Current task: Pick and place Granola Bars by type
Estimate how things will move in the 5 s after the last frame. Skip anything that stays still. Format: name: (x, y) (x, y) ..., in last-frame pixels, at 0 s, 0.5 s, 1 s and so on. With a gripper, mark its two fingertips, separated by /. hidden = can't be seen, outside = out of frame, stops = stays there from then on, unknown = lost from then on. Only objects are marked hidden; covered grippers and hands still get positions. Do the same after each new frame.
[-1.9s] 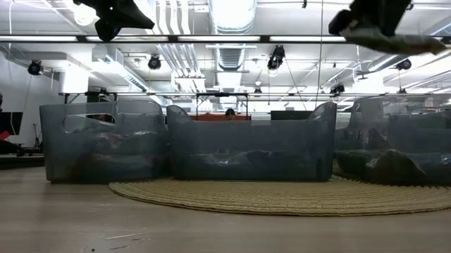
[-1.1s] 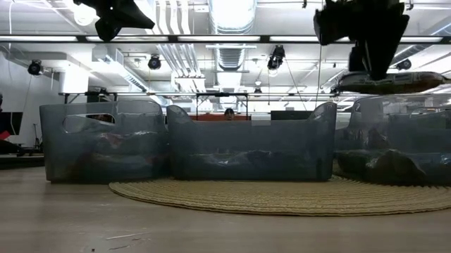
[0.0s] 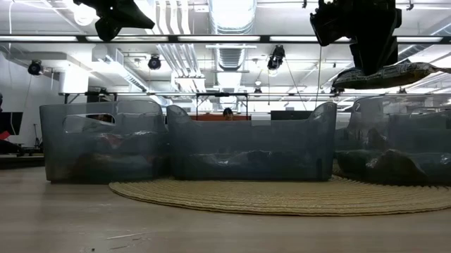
wrapped granola bar: (389, 76) hidden hidden hidden hidden hidden hidden hidden hidden (367, 50) (391, 95)
robot's left gripper: (154, 26)/(154, 26) (155, 24)/(155, 24) (156, 6)/(156, 6) (156, 2)/(156, 2) stops
robot's right gripper: (369, 77)/(369, 80) (357, 28)/(357, 32) outside outside outside outside outside outside outside/(349, 2) (348, 49)/(349, 52) (378, 99)/(379, 101)

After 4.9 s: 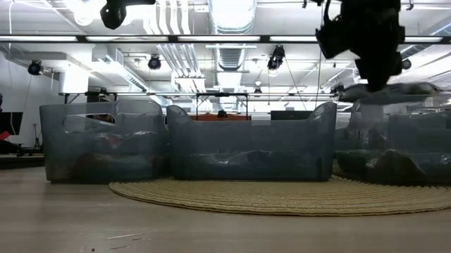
wrapped granola bar: (389, 93) (395, 100) (402, 131) stops
robot's left gripper: (156, 2)/(156, 2) (156, 2)/(156, 2) (156, 2)/(156, 2) (156, 2)/(156, 2) (156, 1)/(156, 1) (156, 3)/(156, 3) (158, 9)/(158, 9) (149, 39)/(149, 39) (143, 50)/(143, 50) (134, 69)/(134, 69) (128, 70)/(128, 70)
robot's right gripper: (372, 92)/(373, 94) (377, 101)/(377, 103) (375, 90)/(378, 102) (339, 59)/(338, 61) outside outside outside outside outside (375, 11)/(375, 11) (375, 13)/(375, 13)

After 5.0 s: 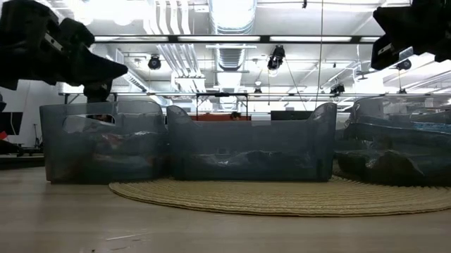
robot's left gripper: (128, 70)/(128, 70) (125, 68)/(125, 68) (126, 66)/(126, 66) (116, 61)/(116, 61) (113, 71)/(113, 71) stops
robot's right gripper: (375, 13)/(375, 13) (374, 16)/(374, 16) (373, 22)/(373, 22) (373, 27)/(373, 27) (373, 38)/(373, 38) (373, 41)/(373, 41) (371, 48)/(371, 48) stops

